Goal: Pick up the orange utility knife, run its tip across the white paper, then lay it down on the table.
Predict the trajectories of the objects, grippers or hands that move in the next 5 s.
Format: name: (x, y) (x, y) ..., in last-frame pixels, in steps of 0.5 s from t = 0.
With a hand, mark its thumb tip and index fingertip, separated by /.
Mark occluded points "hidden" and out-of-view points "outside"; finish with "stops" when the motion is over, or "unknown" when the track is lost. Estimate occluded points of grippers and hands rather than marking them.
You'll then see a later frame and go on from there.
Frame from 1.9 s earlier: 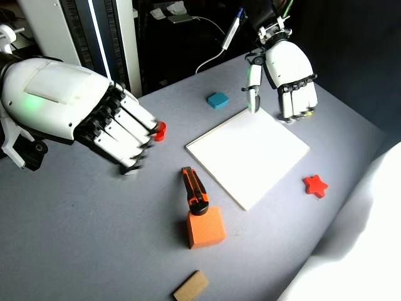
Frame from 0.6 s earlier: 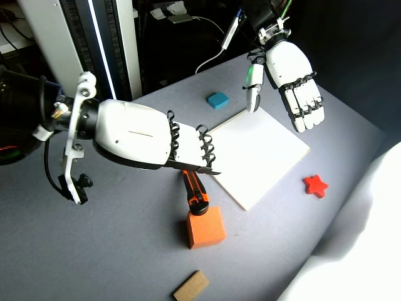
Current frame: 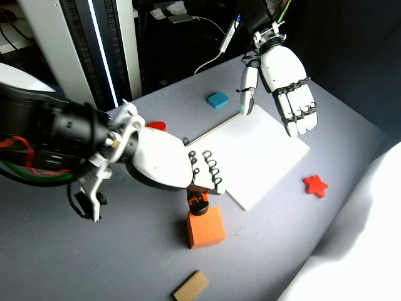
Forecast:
orange and black utility knife: (195, 191) (195, 191) (195, 191) (195, 191) (194, 190) (184, 189) (190, 175) (215, 165) (229, 164) hidden hidden
orange foam cube: (206, 228) (206, 228) (206, 228) (206, 228) (200, 229) (172, 232) stops
left robot hand: (182, 165)/(215, 166) (185, 174)/(224, 175) (184, 179)/(227, 181) (184, 184)/(231, 186) (183, 184)/(222, 188) (180, 181)/(194, 182) (190, 165)/(204, 167) (218, 158)/(234, 159) (234, 153)/(250, 150) (239, 143)/(255, 139) (240, 148)/(255, 144)
right robot hand: (244, 115)/(293, 135) (245, 116)/(293, 137) (245, 117)/(292, 137) (244, 117)/(292, 137) (244, 117)/(291, 137) (243, 118)/(290, 138) (246, 119)/(293, 138) (253, 120)/(301, 138) (269, 123)/(317, 139) (281, 125)/(330, 139) (284, 125)/(332, 138)

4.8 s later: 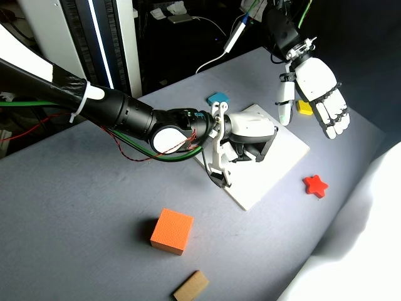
orange and black utility knife: hidden hidden hidden hidden hidden hidden (161, 147) (160, 156) (165, 157) (164, 162) (162, 168)
left robot hand: (241, 146)/(256, 143) (239, 150)/(253, 146) (234, 160)/(249, 156) (229, 169)/(244, 166) (209, 157)/(224, 156) (189, 144)/(203, 147) (165, 143)/(179, 147) (161, 154)/(185, 157) (156, 154)/(189, 161) (138, 148)/(166, 154) (121, 142)/(142, 148)
right robot hand: (284, 125)/(331, 138) (284, 125)/(332, 138) (283, 125)/(331, 138) (283, 125)/(331, 139) (263, 125)/(310, 142) (244, 124)/(289, 146) (228, 123)/(271, 148) (226, 124)/(271, 148) (226, 123)/(267, 145) (224, 122)/(257, 139) (222, 121)/(247, 132)

